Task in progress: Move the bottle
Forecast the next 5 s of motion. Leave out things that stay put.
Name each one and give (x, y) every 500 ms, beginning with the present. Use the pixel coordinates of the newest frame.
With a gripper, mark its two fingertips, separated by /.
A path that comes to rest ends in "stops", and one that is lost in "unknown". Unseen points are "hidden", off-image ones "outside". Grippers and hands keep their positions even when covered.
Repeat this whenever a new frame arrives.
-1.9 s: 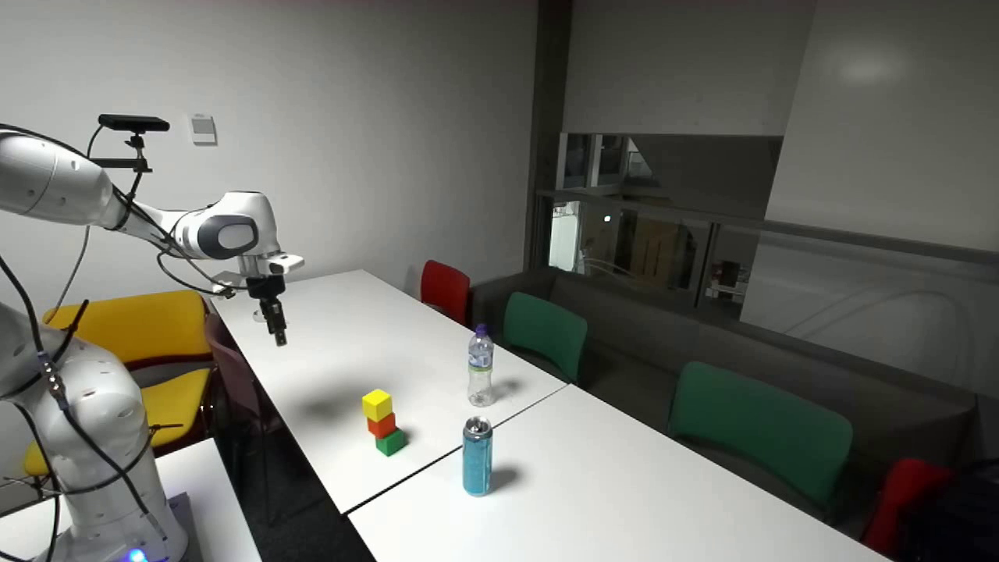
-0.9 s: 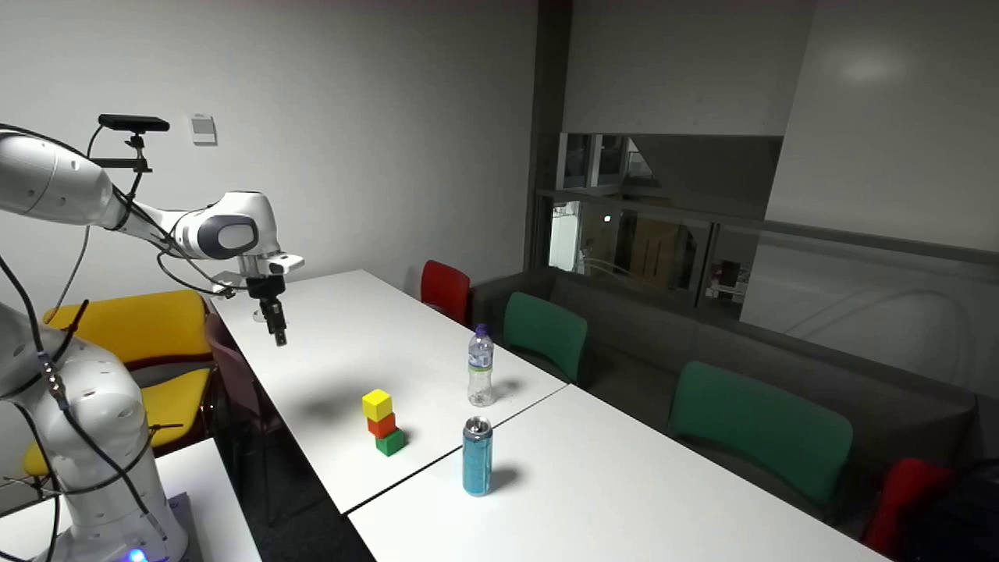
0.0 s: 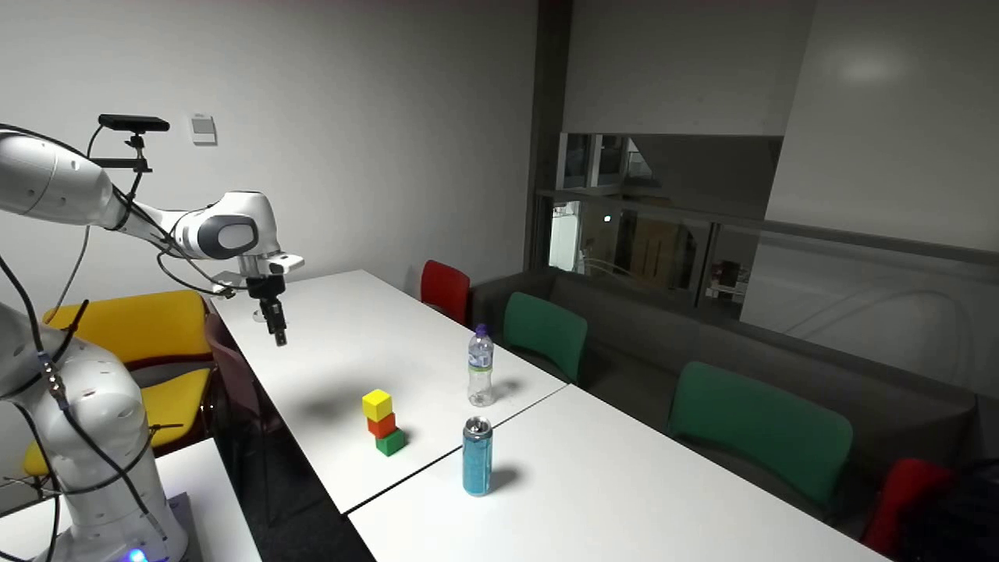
gripper: (284, 345)/(276, 333) (286, 343)/(278, 332) (320, 321)/(310, 322) (359, 304)/(348, 311) (396, 299)/(375, 307) (394, 298)/(373, 306) (400, 281)/(378, 290) (429, 278)/(405, 287) (454, 298)/(428, 302) (463, 307)/(436, 310) (463, 305)/(437, 307)

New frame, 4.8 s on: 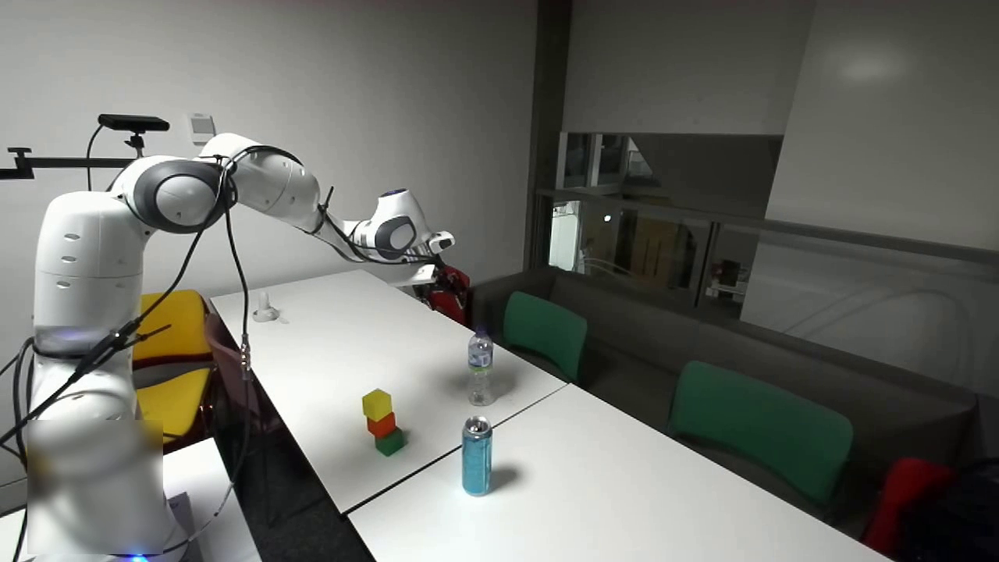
clear plastic water bottle: (481, 368) (481, 368) (481, 368) (481, 368) (481, 368) (483, 367) (484, 365) (480, 360) (450, 338) (407, 365) (384, 375)
gripper: (462, 307)/(436, 309) (469, 307)/(445, 308) (480, 313)/(457, 312) (487, 320)/(465, 317) (493, 326)/(472, 323) (493, 331)/(480, 329) (492, 330)/(483, 329) (487, 317)/(479, 316) (457, 298)/(449, 297) (414, 319)/(406, 317) (391, 333)/(382, 331)

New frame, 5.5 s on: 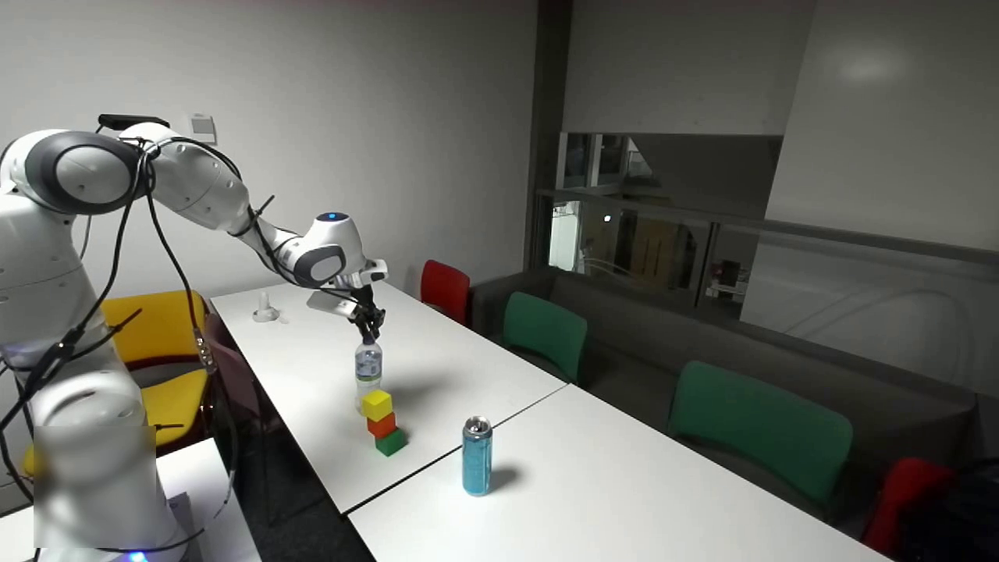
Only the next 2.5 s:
gripper: (376, 338)/(367, 336) (373, 339)/(364, 337) (375, 341)/(366, 339) (378, 341)/(362, 337) (382, 331)/(358, 326) (377, 307)/(360, 298)

